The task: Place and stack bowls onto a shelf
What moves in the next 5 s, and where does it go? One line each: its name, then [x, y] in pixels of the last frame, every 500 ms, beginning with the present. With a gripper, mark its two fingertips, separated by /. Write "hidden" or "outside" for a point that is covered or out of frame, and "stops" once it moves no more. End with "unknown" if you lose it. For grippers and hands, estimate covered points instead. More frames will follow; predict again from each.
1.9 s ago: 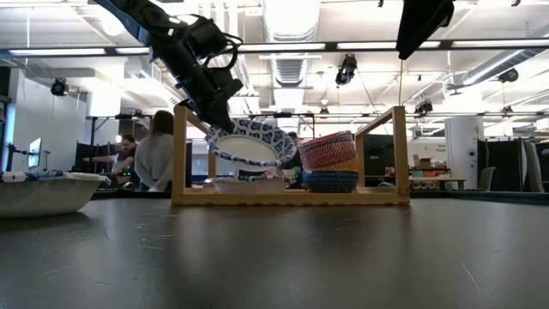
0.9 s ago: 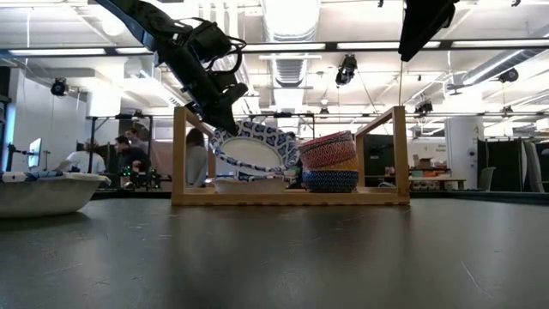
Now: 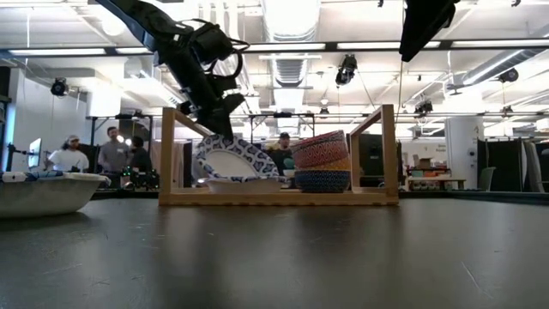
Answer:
white bowl with blue pattern: [244, 185] [249, 185] [254, 184] [256, 184] [256, 184] [253, 184] [254, 183] [254, 183] [249, 185] stops
white bowl with blue pattern: [238, 160] [243, 159] [244, 160] [245, 159] [250, 150] [250, 139] [250, 154] [249, 171] [249, 180] stops
left gripper: [232, 142]/[228, 139] [235, 137]/[231, 135] [237, 140]/[234, 138] [240, 139]/[237, 137] [244, 123]/[240, 120] [244, 114]/[241, 112] [246, 134]/[243, 132] [248, 152]/[243, 148] [249, 147]/[246, 141] [238, 130]/[243, 122] [126, 136]/[136, 127]
right gripper: [405, 62]/[400, 53] [405, 62]/[400, 53] [405, 63]/[401, 54] [407, 65]/[403, 57] [412, 69]/[408, 61] [420, 79]/[416, 71] [422, 81]/[419, 73] stops

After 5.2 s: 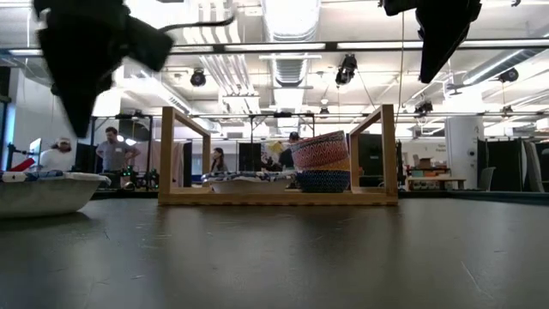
white bowl with blue pattern: [36, 193] [36, 193] [52, 183] [124, 141] [211, 108] [237, 132] [241, 156] [244, 166] [246, 174] stops
left gripper: [81, 138]/[93, 129] [44, 186]/[54, 176] [60, 178]/[65, 172] [129, 122]/[131, 116] [214, 89]/[212, 83] [242, 122]/[240, 117] [246, 146]/[244, 141] [248, 151]/[246, 145] [250, 150]/[251, 143] [201, 133]/[206, 124] outside
right gripper: [424, 83]/[421, 76] [428, 83]/[426, 77] [438, 94]/[436, 89] [453, 121]/[451, 117] [467, 144]/[464, 141] [471, 151]/[468, 147] stops

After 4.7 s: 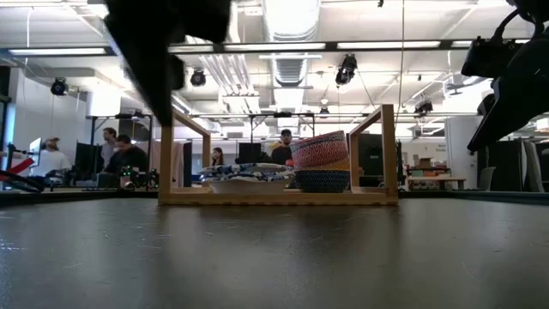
white bowl with blue pattern: hidden hidden hidden hidden hidden hidden [70, 94] [201, 52] [245, 95] [251, 131] [246, 145]
left gripper: [166, 128]/[172, 118] outside outside outside outside outside outside outside [257, 92]/[255, 86] [261, 132]/[258, 127] [256, 143]/[253, 139]

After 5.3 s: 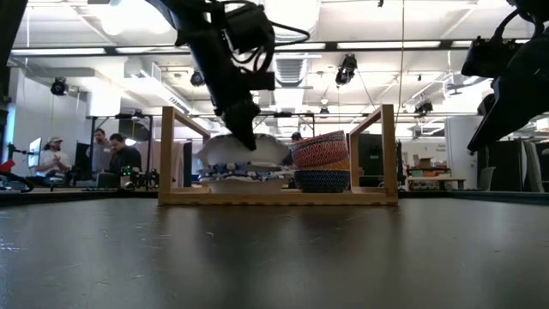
white bowl with blue pattern: [244, 153] [244, 170] stops
left gripper: [253, 150]/[250, 146] [256, 141]/[256, 135] [247, 142]/[248, 136] [240, 167]/[238, 161] [241, 175]/[239, 169] [235, 182]/[234, 176] [242, 154]/[242, 148] [240, 103]/[241, 99] [194, 82]/[194, 77] [156, 69]/[155, 65] [152, 91]/[151, 88]

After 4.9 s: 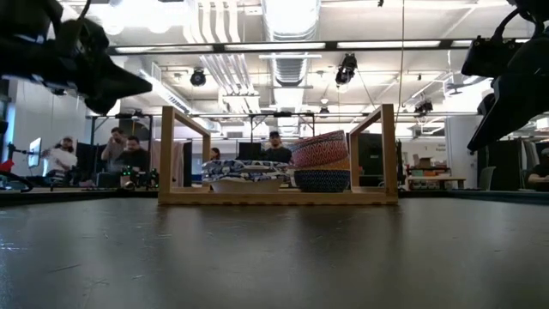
left gripper: [152, 88]/[151, 85] [151, 102]/[150, 99] [152, 108]/[151, 105] [152, 111]/[151, 108] [152, 112]/[151, 108] [152, 112]/[151, 108] [153, 113]/[152, 110] [154, 109]/[153, 106] [154, 109]/[153, 106] [152, 97]/[151, 94] [151, 99]/[149, 96]
right gripper: [471, 151]/[468, 147] [471, 151]/[468, 147] [472, 151]/[468, 147] [474, 142]/[468, 138] [477, 118]/[469, 135] [477, 103]/[468, 123] [464, 68]/[455, 94] [456, 37]/[443, 67] [456, 37]/[443, 67] [434, 55]/[428, 82] [426, 80]/[424, 99]

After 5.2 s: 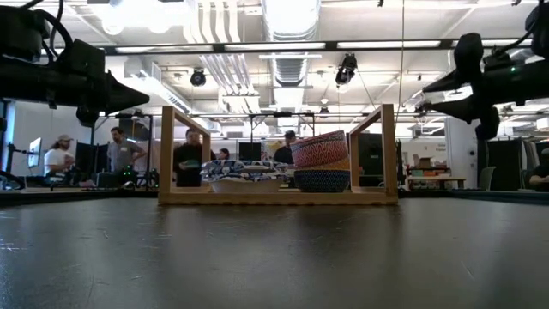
right gripper: [423, 90]/[423, 106] [427, 94]/[434, 110] stops

